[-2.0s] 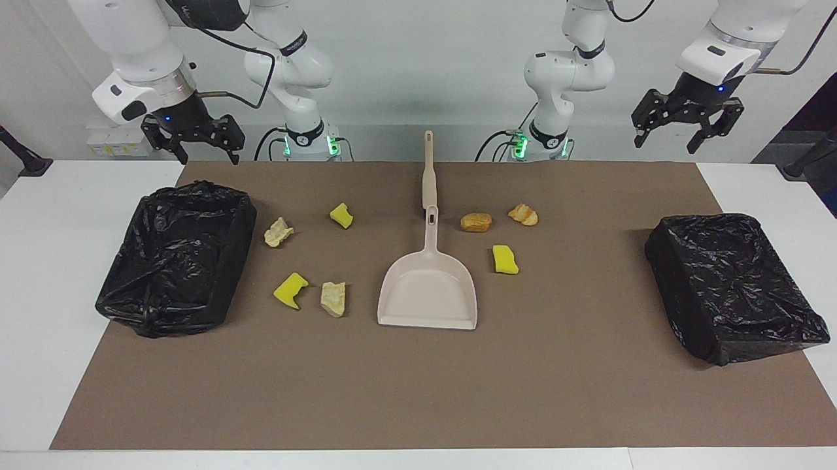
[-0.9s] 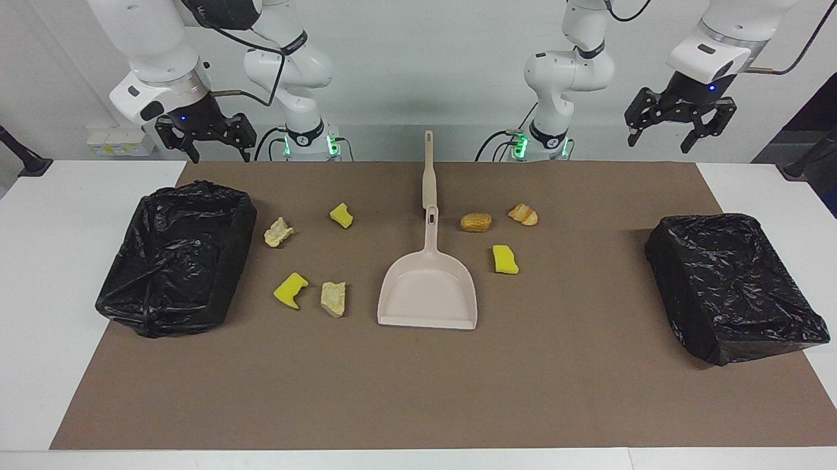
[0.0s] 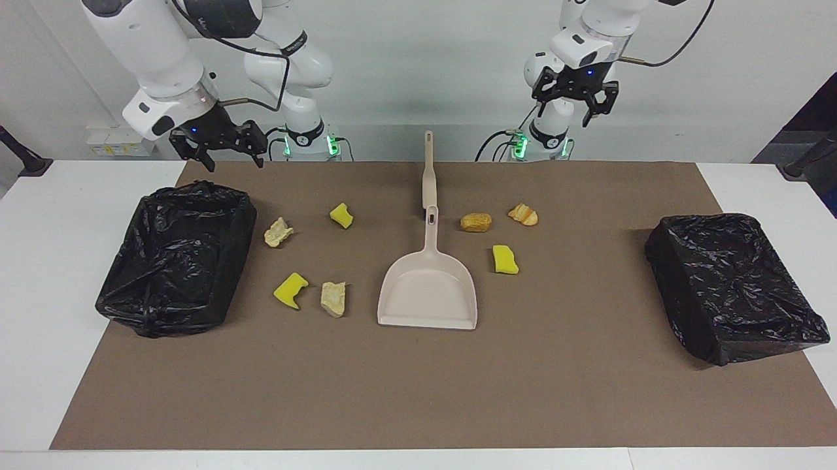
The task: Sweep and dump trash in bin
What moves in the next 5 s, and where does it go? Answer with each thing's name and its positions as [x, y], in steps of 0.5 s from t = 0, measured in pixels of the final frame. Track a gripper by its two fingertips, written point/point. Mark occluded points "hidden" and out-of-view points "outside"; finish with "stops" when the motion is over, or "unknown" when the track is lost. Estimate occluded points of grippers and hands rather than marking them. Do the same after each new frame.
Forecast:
beige dustpan: [428, 285] [428, 285] [428, 285] [428, 285] [427, 285] [423, 286] [430, 289] [416, 278] [405, 251] [414, 235] [419, 227]
beige hand brush: [429, 179] [429, 179] hidden hidden hidden hidden [489, 205] [515, 213] [546, 215] stops
robot's left gripper: [513, 110]/[552, 119] [456, 125]/[490, 133] [420, 147]/[450, 153] [413, 159]/[442, 164] [426, 162]/[434, 163] [453, 170]/[461, 171] [492, 183]/[501, 183] [526, 191]/[535, 190] [528, 183]/[536, 179] [528, 183]/[535, 179] [508, 198]/[516, 194]
robot's right gripper: [237, 184]/[280, 178] [318, 223]/[358, 220] [394, 232]/[431, 234] [418, 232]/[452, 237] [415, 225]/[440, 229] [422, 227]/[434, 228] [393, 226]/[405, 222] [345, 235]/[353, 226] [339, 231]/[343, 221] [352, 224]/[354, 214] [360, 225]/[360, 215]

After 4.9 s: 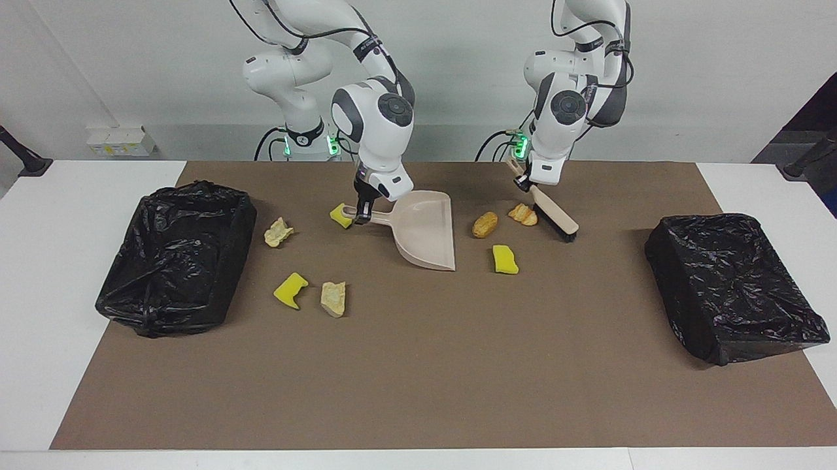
beige hand brush: [551, 210] [526, 217] [474, 219] [455, 211] [493, 187] [503, 183] [474, 206] [452, 208] [482, 230] [517, 263] [509, 262]
brown bread roll: [485, 225] [485, 225] [459, 226] [413, 225] [411, 225] [411, 225] [410, 226] stops
small striped croissant: [523, 214] [506, 213] [487, 210] [487, 210] [487, 210] [483, 212] [461, 222] [432, 234] stops
yellow sponge block: [505, 260] [505, 260] [478, 267] stops
robot's left gripper: [516, 196]/[523, 192] [480, 202]/[488, 200] [446, 194]/[454, 193] [455, 161]/[464, 159] [486, 152]/[494, 149] [479, 173]/[486, 170] [446, 188]/[454, 187] [435, 179]/[443, 178] [501, 219]/[510, 221] [528, 242]/[537, 247] [523, 239]/[531, 245]

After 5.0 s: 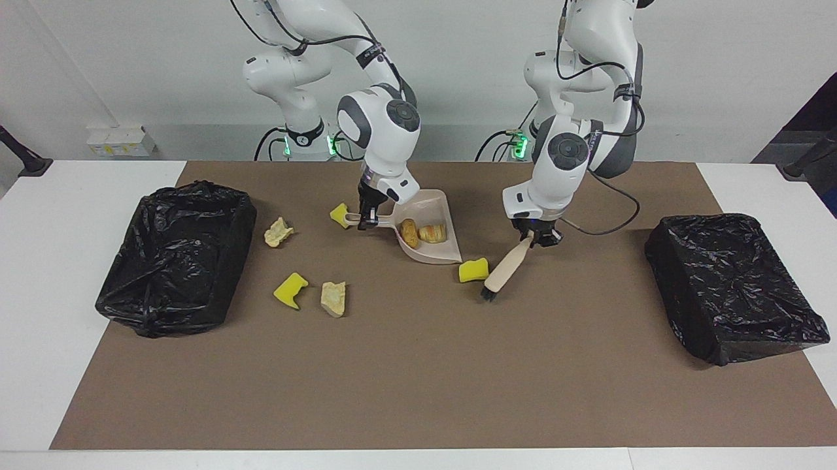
beige dustpan: [424, 226] [424, 226] [424, 226] [424, 226] [424, 226] [424, 226] [424, 226] [423, 230] [422, 237] [385, 238] [333, 238]
beige hand brush: [509, 262] [493, 233] [472, 217] [465, 198] [477, 195] [507, 206] [523, 211] [520, 211] [513, 211] [493, 201] [468, 187]
brown bread roll: [409, 232] [409, 232] [408, 232] [407, 231] [407, 231] [407, 231] [407, 231] [407, 235] [407, 243] [368, 246] [314, 247]
small striped croissant: [433, 232] [432, 232] [429, 231] [429, 231] [430, 231] [430, 231] [430, 231] [431, 235] [433, 242] [398, 244] [347, 245]
yellow sponge block: [473, 270] [464, 258] [454, 253] [446, 248] [446, 248] [446, 248] [446, 248] [447, 253] [447, 261] [407, 265] [350, 269]
robot's left gripper: [522, 238]/[530, 244] [507, 205]/[514, 210] [474, 185]/[481, 190] [482, 170]/[490, 174] [505, 174]/[514, 177] [516, 185]/[525, 186] [516, 189]/[525, 189] [511, 189]/[520, 189] [502, 188]/[511, 188] [491, 184]/[500, 185] [462, 168]/[471, 168]
robot's right gripper: [362, 229]/[361, 220] [362, 229]/[361, 220] [362, 229]/[361, 220] [362, 229]/[361, 220] [362, 229]/[361, 220] [362, 229]/[361, 220] [362, 229]/[361, 220] [362, 232]/[362, 223] [357, 243]/[358, 233] [342, 251]/[344, 240] [273, 246]/[277, 235]

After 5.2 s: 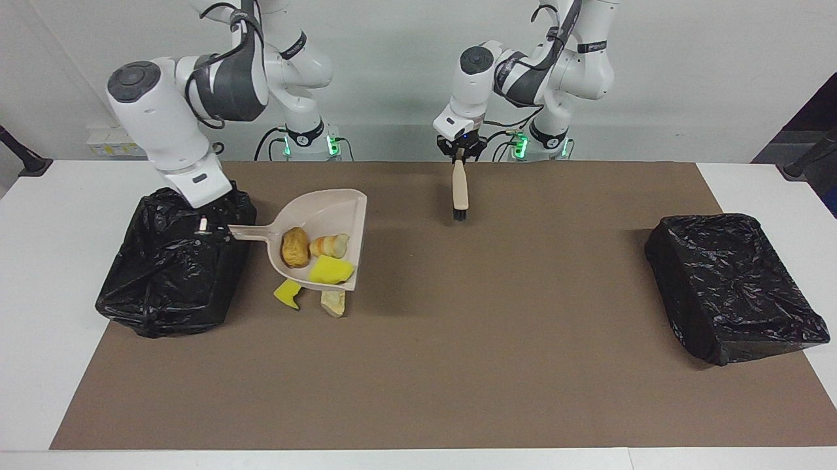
beige dustpan: [315, 238] [233, 240] [178, 237] [115, 223] [105, 216] [151, 221] [252, 240] [341, 258] [399, 282] [437, 302] [444, 304]
brown bread roll: [296, 247] [214, 244] [156, 239] [156, 245] [192, 260] [203, 271] stops
small striped croissant: [330, 245] [249, 250] [193, 249] [179, 253] [195, 263] stops
yellow sponge block: [331, 270] [243, 274] [187, 273] [167, 278] [177, 286] stops
robot's left gripper: [452, 162]/[460, 162] [437, 160]/[445, 160] [434, 162]/[448, 162] [441, 177]/[471, 176] [485, 196]/[519, 196] [554, 195]/[593, 198] [617, 165]/[662, 169] [622, 167]/[669, 171] [623, 168]/[670, 172] [621, 168]/[669, 173] [634, 167]/[681, 172]
robot's right gripper: [241, 244]/[246, 232] [140, 230]/[148, 219] [51, 207]/[60, 195] [16, 191]/[24, 177] outside [64, 193]/[72, 181] [197, 198]/[209, 189] [308, 190]/[321, 186] [383, 217]/[396, 215] [429, 240]/[441, 240] [433, 236]/[457, 236]

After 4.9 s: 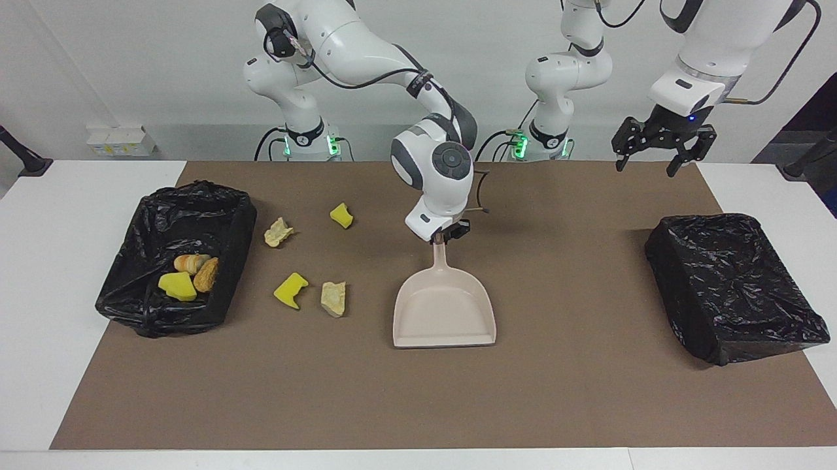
beige hand brush: hidden [445, 180] [445, 180] [445, 180] [442, 181] [435, 181] [418, 181] [332, 201] [275, 200] [271, 206] [298, 225]
pale torn bread scrap: [277, 232] [277, 232] [277, 232] [277, 232] [277, 232] [277, 232] [277, 232] [277, 232] [276, 232] [273, 231] [301, 242]
robot's left gripper: [629, 167]/[676, 171] [633, 166]/[680, 171] [634, 167]/[682, 172] [636, 168]/[684, 172] [636, 168]/[683, 172] [636, 168]/[683, 173] [630, 168]/[678, 173] [520, 205]/[563, 213] [441, 242]/[477, 248] [428, 247]/[463, 251] [442, 252]/[453, 253]
robot's right gripper: [436, 240]/[453, 240] [424, 196]/[459, 196] [423, 159]/[455, 157] [424, 153]/[451, 152] [436, 150]/[445, 150] [436, 149]/[445, 149] [373, 146]/[382, 147] [302, 166]/[311, 169] [291, 153]/[300, 157] [285, 171]/[293, 174] [304, 191]/[312, 193]

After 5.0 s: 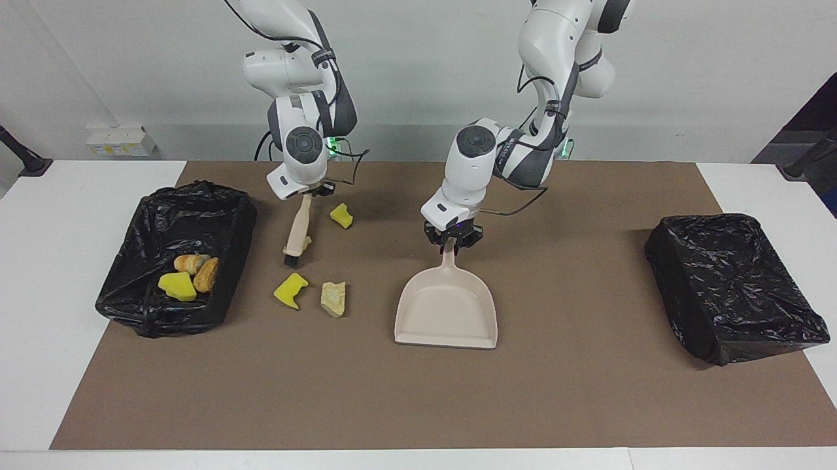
beige dustpan: [446, 304] [463, 305] [477, 290] [474, 281] [466, 272] [461, 264] stops
beige hand brush: [299, 226] [320, 232] [290, 246] [273, 271] [314, 273] [356, 264] [389, 255] [398, 240] [372, 222] [318, 204] [320, 196]
pale torn bread scrap: [302, 243] [325, 250] [343, 258] [347, 260] [348, 259] [372, 253] [401, 246] [423, 246] [436, 248] stops
curved yellow sponge piece: [290, 290] [290, 290] [290, 290] [288, 287] [330, 279] [370, 270] [404, 264] [441, 262] [463, 262] stops
pale bread chunk with crust: [333, 299] [333, 299] [333, 299] [333, 299] [355, 296] [389, 290] [414, 293] [430, 295] [438, 295] stops
robot's left gripper: [443, 252]/[454, 253] [494, 242]/[506, 246] [515, 243]/[524, 251] [511, 240]/[518, 249] [508, 239]/[514, 248] stops
robot's right gripper: [305, 192]/[314, 194] [327, 197]/[337, 196] [294, 203]/[305, 203] [260, 235]/[270, 235] [302, 236]/[312, 234] [342, 228]/[352, 226] [389, 219]/[398, 218] [428, 205]/[437, 203] [362, 180]/[372, 179] [325, 159]/[334, 161] [336, 168]/[344, 170]

